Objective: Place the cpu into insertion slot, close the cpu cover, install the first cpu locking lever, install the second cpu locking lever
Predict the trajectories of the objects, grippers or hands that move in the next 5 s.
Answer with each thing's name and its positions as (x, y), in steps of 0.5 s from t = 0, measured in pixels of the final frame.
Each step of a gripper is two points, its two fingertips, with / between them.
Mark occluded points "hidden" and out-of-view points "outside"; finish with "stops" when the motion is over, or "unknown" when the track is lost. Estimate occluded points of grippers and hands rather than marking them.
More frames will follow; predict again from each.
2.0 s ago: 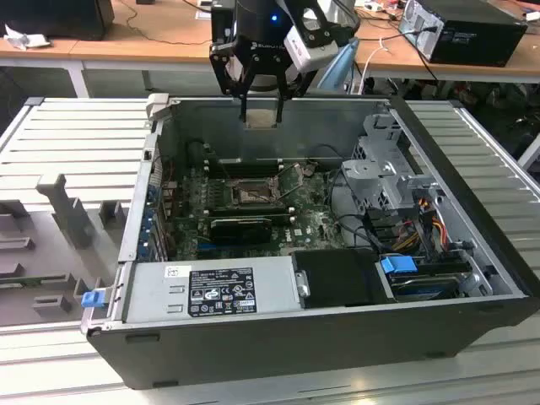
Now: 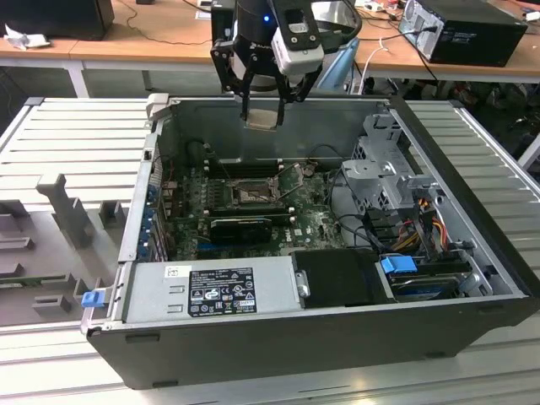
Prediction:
gripper: (277, 125)/(248, 120) (278, 126)/(249, 119) (279, 127)/(251, 119) (279, 127)/(252, 119) (279, 128)/(253, 118) (279, 128)/(254, 118) (280, 129)/(255, 118) (280, 130)/(255, 118) stops

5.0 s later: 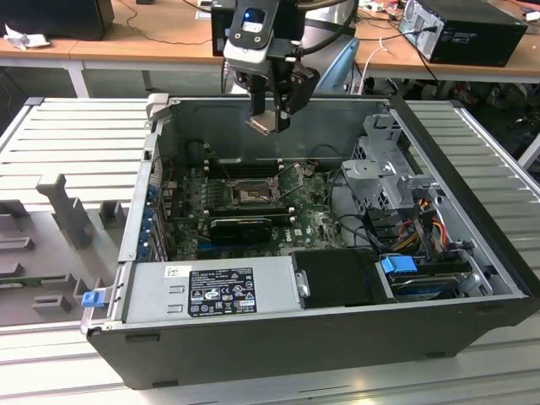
gripper: (280, 132)/(259, 118) (280, 133)/(260, 118) (280, 133)/(261, 118) (280, 134)/(262, 118) (279, 135)/(263, 119) (279, 135)/(264, 119) (279, 136)/(265, 119) (278, 136)/(266, 119) stops

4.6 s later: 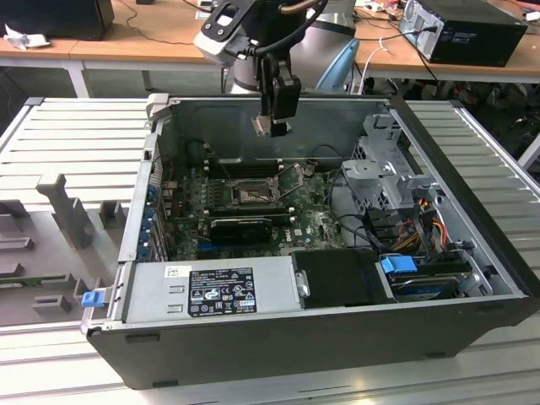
silver square CPU: (272, 126) (272, 126) (272, 127) (272, 129) (272, 131) (271, 133) (271, 135) (270, 138) (270, 140) stops
gripper: (277, 138)/(269, 120) (276, 138)/(270, 121) (276, 139)/(271, 121) (275, 141)/(272, 123) (274, 144)/(271, 126) (274, 145)/(271, 127) (274, 148)/(271, 130) (273, 151)/(270, 133) (273, 154)/(270, 136) stops

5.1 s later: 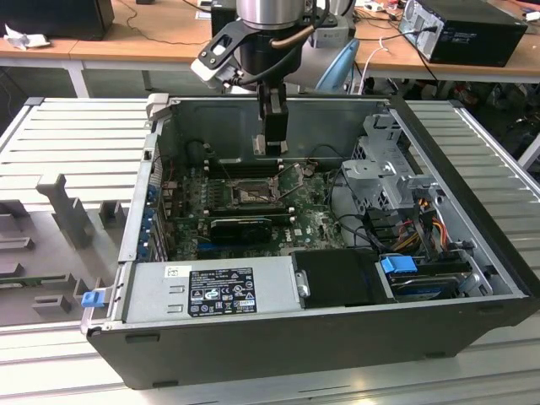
silver square CPU: (270, 144) (269, 147) (269, 150) (269, 153) (268, 156) (268, 160) (267, 162) (267, 163) (266, 165) (265, 167) (264, 169)
gripper: (273, 158)/(270, 140) (272, 160)/(269, 142) (272, 163)/(269, 145) (272, 166)/(269, 148) (271, 170)/(269, 152) (271, 174)/(268, 156) (270, 177)/(268, 159) (270, 178)/(268, 160) (270, 178)/(267, 160) stops

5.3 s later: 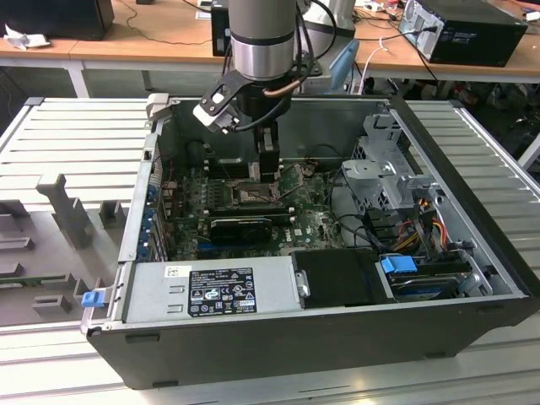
silver square CPU: (263, 170) (261, 173) (259, 176) (257, 179) (256, 181) (255, 184) (254, 187) (254, 188) stops
gripper: (267, 185)/(264, 167) (265, 187)/(262, 169) (262, 190)/(260, 172) (260, 192)/(257, 174) (258, 194)/(256, 176) (257, 198)/(255, 180) (256, 200)/(255, 183) (255, 201)/(253, 185) stops

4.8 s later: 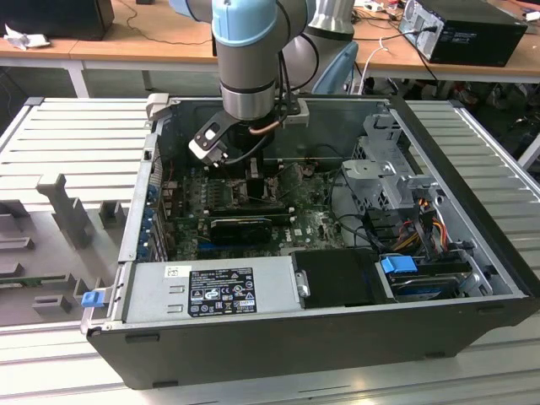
gripper: (255, 205)/(253, 185) (255, 203)/(253, 184) (255, 201)/(253, 182) (255, 196)/(254, 185) (254, 190)/(254, 190) (254, 189)/(254, 189) (254, 187)/(254, 187) (256, 186)/(256, 186) (259, 186)/(259, 186) (261, 180)/(261, 180) (279, 177)/(279, 177)

